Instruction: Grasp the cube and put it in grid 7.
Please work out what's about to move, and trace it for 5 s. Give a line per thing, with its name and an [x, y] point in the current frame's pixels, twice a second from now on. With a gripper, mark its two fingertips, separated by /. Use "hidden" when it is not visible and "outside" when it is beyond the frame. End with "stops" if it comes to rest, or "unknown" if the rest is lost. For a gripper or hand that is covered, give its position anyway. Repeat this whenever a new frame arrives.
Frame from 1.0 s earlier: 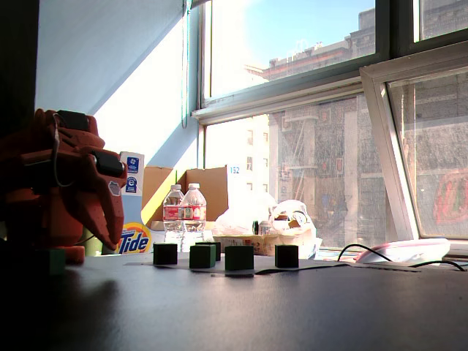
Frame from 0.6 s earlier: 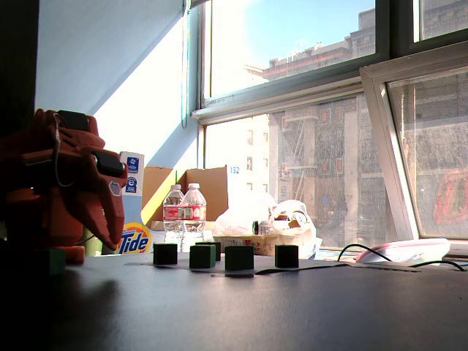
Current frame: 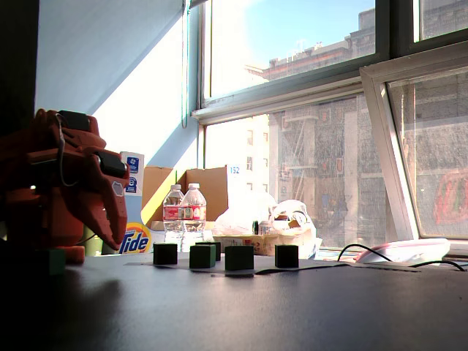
green cube: [48, 263] [48, 263] [48, 263] [48, 263] [48, 263] [48, 263] [74, 231] [169, 174] [244, 181] [246, 227] [243, 244]
red robot gripper: [117, 249]/[120, 243] [118, 249]/[121, 243] [120, 249]/[123, 243] [78, 241]/[104, 233] [36, 234]/[84, 222] [25, 254]/[74, 245] [56, 234]/[93, 230] [161, 179]/[182, 172] [243, 187]/[253, 179] [244, 231]/[255, 226] [239, 247]/[252, 242]

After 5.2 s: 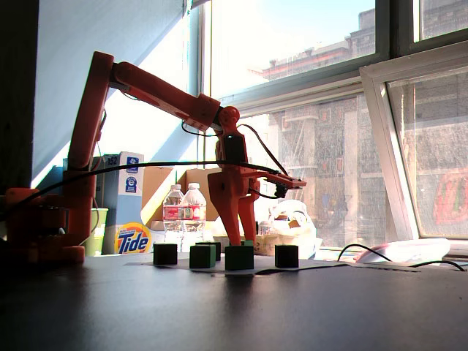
red robot gripper: [237, 253]/[250, 249] [231, 105]/[257, 85] [159, 157]/[165, 148] [154, 200]/[155, 193] [149, 214]/[150, 207] [135, 233]/[137, 227] [129, 241]/[131, 235] stops

